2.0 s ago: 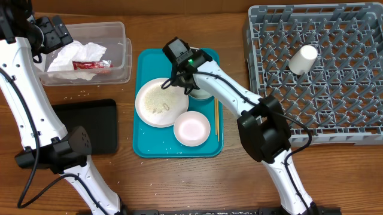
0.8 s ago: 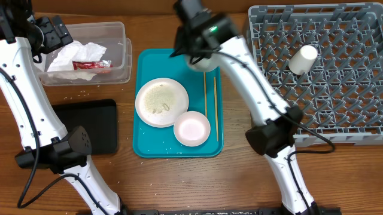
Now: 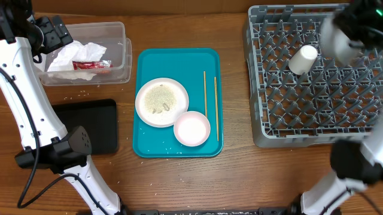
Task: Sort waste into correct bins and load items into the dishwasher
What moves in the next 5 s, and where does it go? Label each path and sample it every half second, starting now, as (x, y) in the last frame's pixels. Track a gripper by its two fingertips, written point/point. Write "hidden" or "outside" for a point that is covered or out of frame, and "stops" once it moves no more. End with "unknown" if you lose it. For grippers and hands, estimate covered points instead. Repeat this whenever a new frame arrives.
gray-white bowl: (337, 41) (308, 58) (292, 75) (293, 86) (300, 94) (299, 94) (299, 96) (298, 99) stops
robot's right gripper: (335, 21)/(335, 21) (297, 57)/(297, 57) (295, 61)/(295, 61) (306, 69)/(306, 72) (341, 56)/(341, 72) (304, 77)/(306, 79) (310, 96)/(310, 96) (314, 88)/(314, 88) (307, 95)/(307, 95) (253, 84)/(265, 88) (171, 123)/(195, 111)

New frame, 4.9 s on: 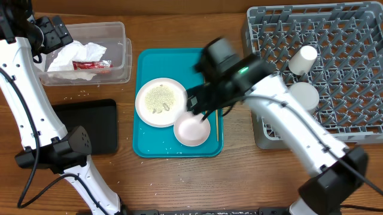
small pink bowl: (192, 128) (192, 128) (192, 128) (191, 130) (211, 75) (277, 12) (294, 3) (294, 7) (291, 11) (294, 17) (300, 23)
robot's right gripper: (187, 110)/(211, 103) (163, 146)/(181, 130) (173, 142)/(180, 136) (180, 142)/(180, 142) (180, 89)/(180, 89) outside outside outside outside outside/(307, 1) outside/(353, 5)

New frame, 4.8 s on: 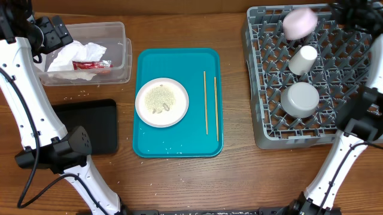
small pink bowl: (300, 23) (300, 23) (300, 23) (300, 23) (300, 23) (300, 23) (299, 27) (299, 32) (300, 31) hidden (300, 31)
robot's right gripper: outside/(331, 2) outside outside (315, 4)/(315, 4) (309, 14)/(309, 14) (311, 9)/(311, 9) (306, 13)/(306, 13) (315, 25)/(315, 25) (279, 6)/(293, 14) (212, 62)/(233, 64) (210, 90)/(223, 90)

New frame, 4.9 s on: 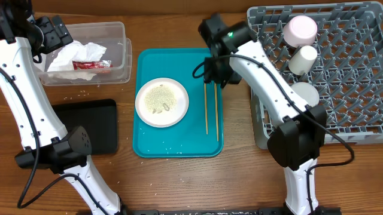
wooden chopstick: (206, 103) (206, 103) (206, 103) (218, 91) (239, 73) (260, 54) (265, 62) (263, 67) stops
robot's right gripper: (211, 83)/(226, 84) (203, 105)/(215, 105) (201, 104)/(213, 102) (203, 107)/(211, 106) (208, 102)/(208, 102) (261, 53)/(261, 53) (264, 50)/(273, 50) (246, 63)/(254, 64) (212, 83)/(222, 82) (211, 102)/(219, 102) (213, 106)/(214, 106)

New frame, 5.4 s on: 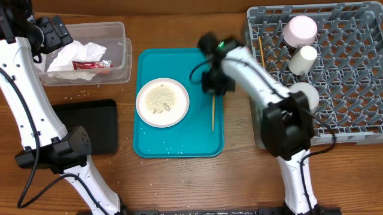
wooden chopstick: (214, 98) (232, 82) (250, 67) (262, 59) stops
robot's left gripper: (33, 56)/(66, 39) (33, 56)/(66, 39) (33, 56)/(66, 39) (33, 56)/(66, 39) (33, 56)/(66, 39) (47, 54)/(76, 33) (154, 70)/(183, 59) (174, 92)/(193, 88) (186, 101)/(203, 99) (183, 102)/(196, 101) (184, 107)/(191, 107)
robot's right gripper: (214, 100)/(214, 100) (271, 37)/(272, 37) (273, 35)/(281, 35) (265, 37)/(286, 41) (353, 28)/(379, 53) (374, 34)/outside stops

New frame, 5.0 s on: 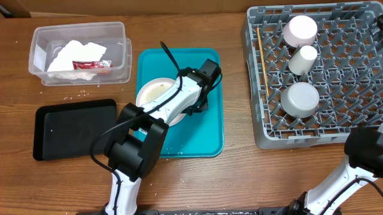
pale pink plate: (163, 103) (160, 110) (142, 104) (123, 97) (92, 111) (87, 107) (82, 103) (83, 103) (74, 101) (73, 96) (74, 93)
pile of rice leftovers: (160, 100) (157, 104) (139, 99) (120, 94) (90, 110) (85, 115) (81, 118) (81, 126) stops
robot's left gripper: (184, 107)/(191, 107) (185, 109)/(185, 109) (185, 95)/(185, 95) (150, 87)/(150, 87) (107, 87)/(107, 87) (88, 81)/(88, 81) (79, 76)/(79, 75) (77, 75)/(76, 75) (60, 76)/(60, 76) (57, 69)/(57, 69) (59, 70)/(58, 70)

